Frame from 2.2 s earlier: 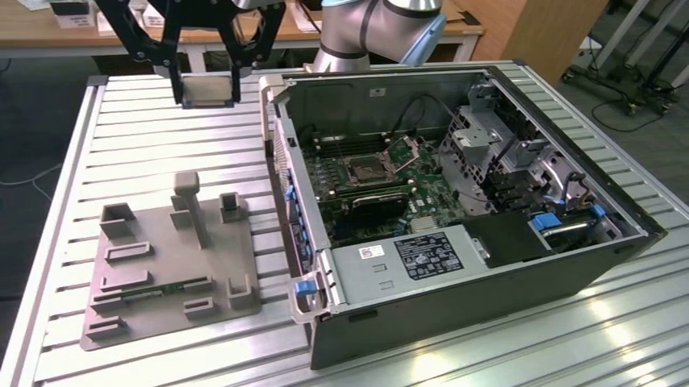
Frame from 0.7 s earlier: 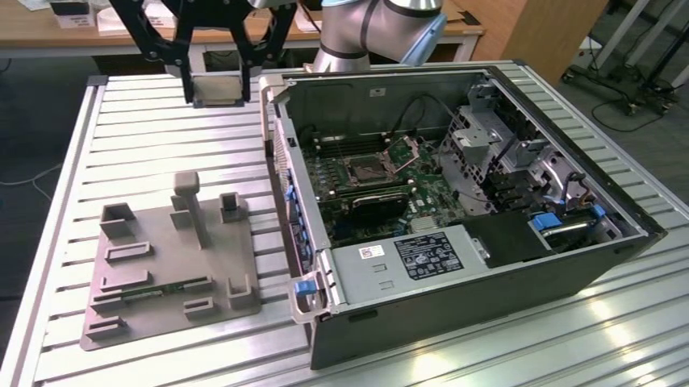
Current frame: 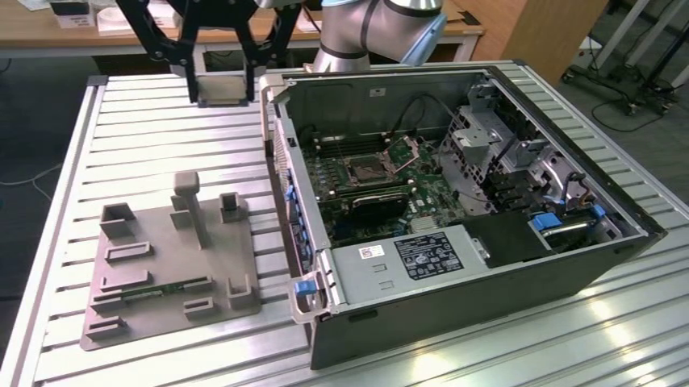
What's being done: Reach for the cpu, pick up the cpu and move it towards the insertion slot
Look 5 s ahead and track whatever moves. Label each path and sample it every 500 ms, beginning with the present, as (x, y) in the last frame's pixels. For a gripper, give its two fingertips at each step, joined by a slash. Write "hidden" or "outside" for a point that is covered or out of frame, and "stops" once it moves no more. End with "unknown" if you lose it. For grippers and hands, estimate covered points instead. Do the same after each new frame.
square silver CPU: (222, 90) (225, 90) (228, 90) (231, 90) (234, 90) (236, 89) (238, 89) (240, 89) (241, 89) stops
gripper: (251, 95)/(204, 95) (254, 94)/(207, 95) (257, 94)/(210, 95) (261, 94)/(214, 94) (263, 94)/(216, 94) (264, 94)/(218, 94) (266, 94)/(220, 94) (268, 94)/(222, 94) (270, 94)/(224, 94) stops

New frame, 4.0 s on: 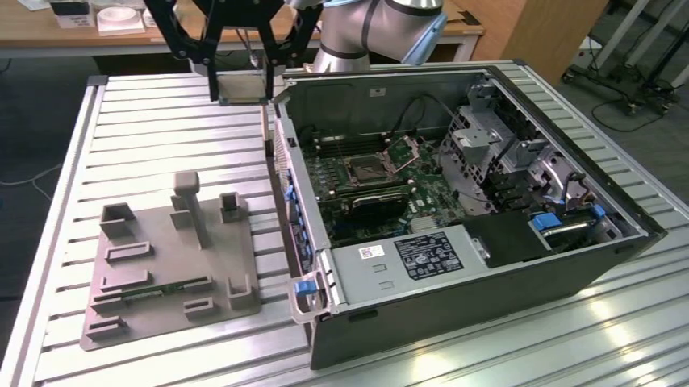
square silver CPU: (241, 89) (243, 89) (246, 89) (248, 89) (250, 88) (252, 88) stops
gripper: (270, 94)/(224, 94) (271, 94)/(226, 94) (273, 93)/(228, 94) (275, 93)/(230, 94) (277, 93)/(232, 94) (278, 93)/(233, 93) (280, 93)/(235, 93) stops

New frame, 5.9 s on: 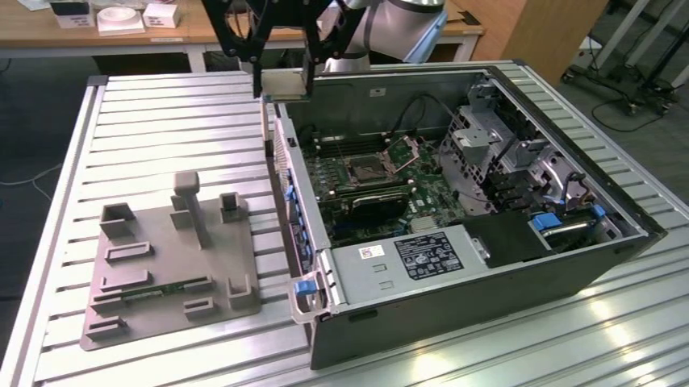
square silver CPU: (283, 86) (288, 86) (296, 86) (305, 86) (315, 86) (324, 86) (329, 87) (332, 88) (334, 88) stops
gripper: (308, 91)/(265, 92) (312, 91)/(270, 92) (318, 92)/(276, 93) (324, 91)/(284, 93) (336, 90)/(297, 91) (344, 91)/(307, 92) (349, 91)/(312, 93) (350, 92)/(314, 94) (353, 93)/(316, 95) (355, 94)/(319, 95) (358, 94)/(322, 95)

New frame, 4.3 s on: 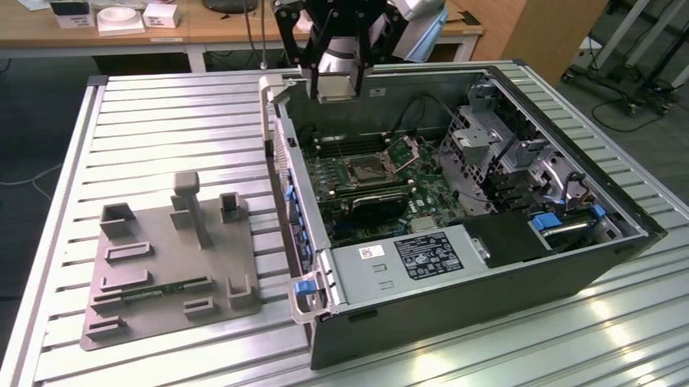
square silver CPU: (336, 88) (338, 88) (341, 89) (343, 89) (345, 89) (346, 89) (348, 89) (357, 88) (364, 87) (369, 85) (373, 84)
gripper: (354, 93)/(318, 95) (356, 94)/(320, 95) (361, 94)/(325, 96) (363, 95)/(327, 96) (363, 95)/(328, 96) (363, 95)/(328, 96) (365, 95)/(330, 96) (373, 93)/(339, 95) (380, 92)/(347, 93) (385, 90)/(353, 91) (388, 88)/(357, 89)

